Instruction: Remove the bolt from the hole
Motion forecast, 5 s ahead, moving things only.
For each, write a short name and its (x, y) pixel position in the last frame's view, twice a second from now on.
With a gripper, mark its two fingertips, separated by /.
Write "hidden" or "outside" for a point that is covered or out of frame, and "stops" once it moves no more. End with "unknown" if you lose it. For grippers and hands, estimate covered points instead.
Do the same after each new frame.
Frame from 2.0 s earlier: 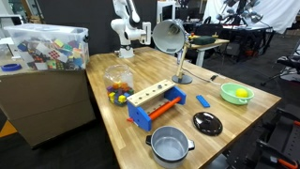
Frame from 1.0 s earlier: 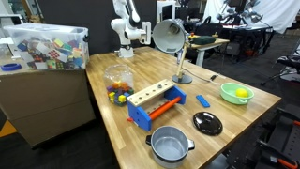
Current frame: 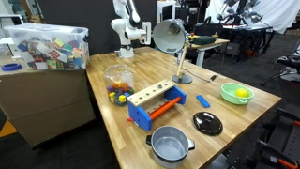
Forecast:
gripper: (199, 21)/(193, 23) (197, 21)/(190, 23) (192, 23)/(182, 26) (186, 47)/(173, 55) (186, 45)/(173, 53) (183, 55)/(170, 63) (181, 78)/(169, 87) (180, 78)/(168, 87) (172, 73)/(160, 81) (166, 79)/(153, 87) (166, 79)/(153, 87)

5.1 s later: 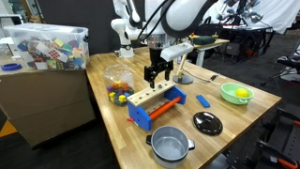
gray bolt: (160, 87) (160, 87) (160, 87) (160, 87) (159, 87) (159, 87) (159, 86) (157, 81) (160, 78) (170, 88) (179, 98)
gripper: (166, 79)/(153, 87) (168, 82)/(155, 90) (167, 82)/(154, 88) (163, 86)/(157, 89) (161, 87)/(158, 88) (161, 87)/(158, 88) (161, 86)/(158, 87) (158, 77)/(155, 79) (163, 72)/(160, 73) (176, 82)/(172, 84) (184, 90)/(181, 92)

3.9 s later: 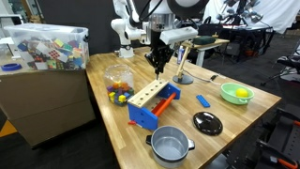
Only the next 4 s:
gray bolt: (157, 75) (167, 85) (177, 95) (185, 106) (181, 114) (176, 118) (174, 115) stops
gripper: (160, 72)/(157, 73) (173, 80)/(170, 81) (181, 87)/(178, 89) (188, 102)/(185, 105) (184, 110)/(181, 112) (182, 109)/(177, 114) (183, 109)/(176, 115) (184, 100)/(170, 110) (184, 83)/(170, 92)

